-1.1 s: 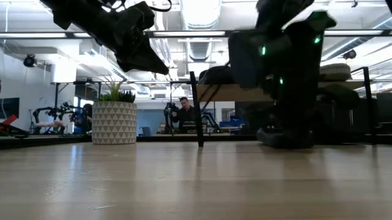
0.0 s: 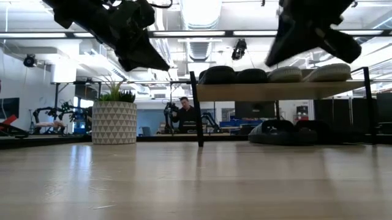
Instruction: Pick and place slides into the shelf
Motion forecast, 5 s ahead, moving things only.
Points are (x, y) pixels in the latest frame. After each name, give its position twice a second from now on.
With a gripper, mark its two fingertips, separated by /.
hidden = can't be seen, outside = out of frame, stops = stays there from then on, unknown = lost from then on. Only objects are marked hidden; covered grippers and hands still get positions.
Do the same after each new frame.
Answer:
robot's left gripper: (166, 70)/(166, 70) (172, 58)/(172, 58) (171, 49)/(171, 49) (171, 57)/(171, 57) (178, 54)/(178, 54) (176, 16)/(176, 16) (119, 26)/(119, 26) (103, 58)/(103, 58) (103, 77)/(103, 77) (105, 80)/(105, 80) (105, 84)/(105, 84)
robot's right gripper: (263, 75)/(263, 75) (218, 31)/(218, 31) outside outside (309, 21)/(309, 21) (313, 27)/(313, 27) (312, 31)/(312, 31) stops

